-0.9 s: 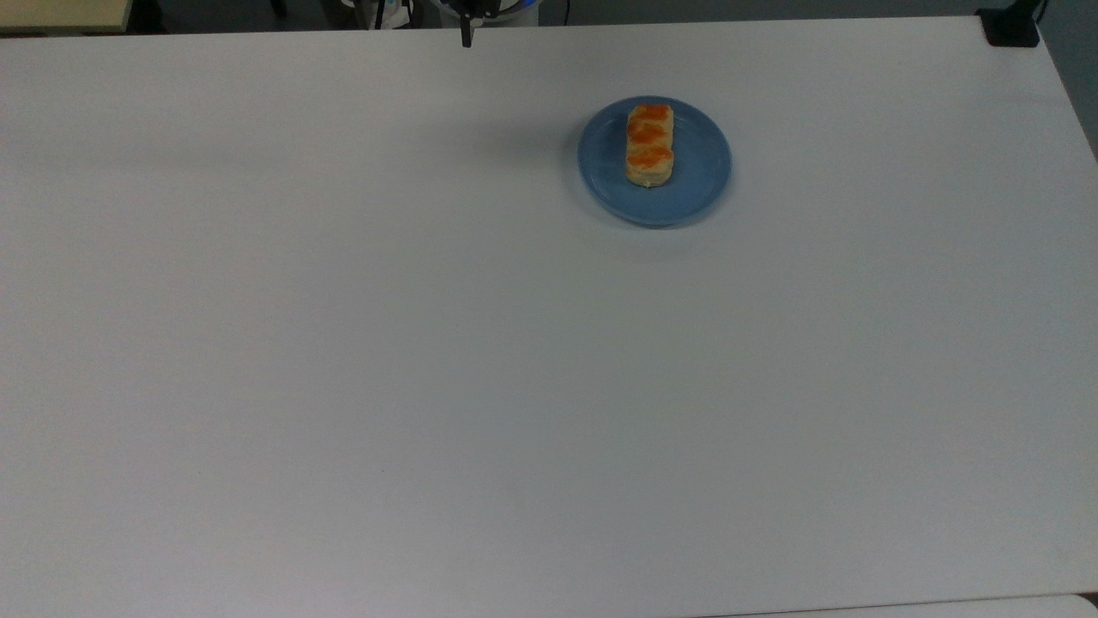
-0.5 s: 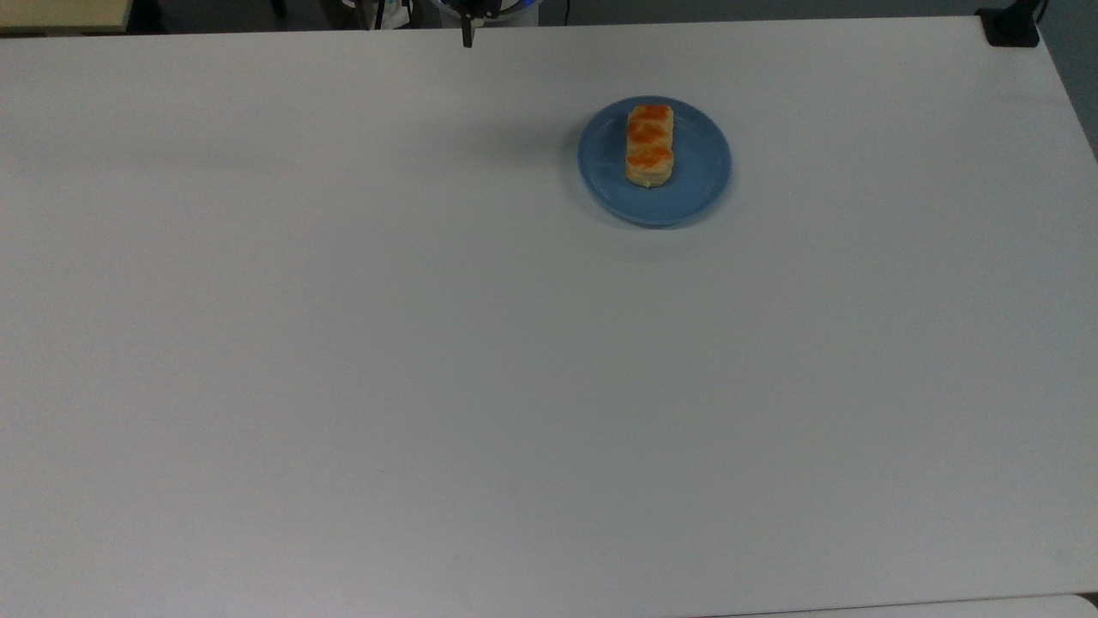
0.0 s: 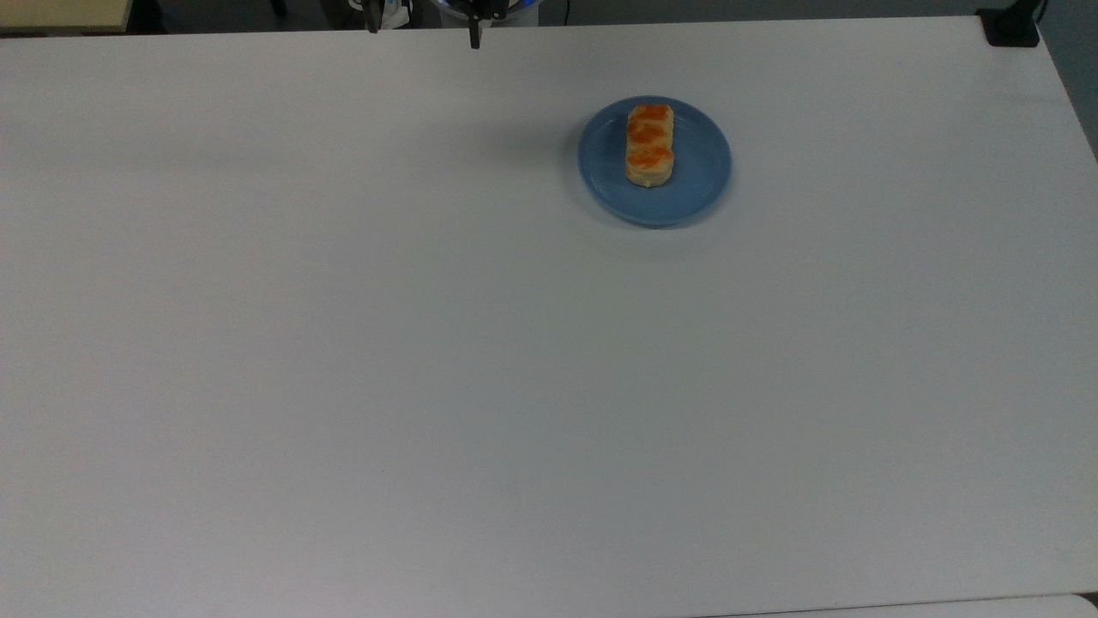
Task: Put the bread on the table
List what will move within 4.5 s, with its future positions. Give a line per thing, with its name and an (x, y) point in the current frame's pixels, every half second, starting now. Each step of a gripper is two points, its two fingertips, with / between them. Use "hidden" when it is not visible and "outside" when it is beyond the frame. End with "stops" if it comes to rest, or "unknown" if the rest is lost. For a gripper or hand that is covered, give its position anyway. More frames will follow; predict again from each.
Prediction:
golden bread roll: (650, 146) (650, 146) (650, 146) (650, 146) (660, 158) (697, 196) (708, 288) (702, 312) stops
gripper: (372, 27)/(468, 42) (507, 73)/(598, 76) (621, 104)/(696, 106) (619, 119)/(684, 125) (640, 139)/(669, 142) (682, 181)/(704, 183) (697, 286)/(721, 288) (668, 305)/(734, 311) (580, 206)/(667, 222) (428, 67)/(524, 70)

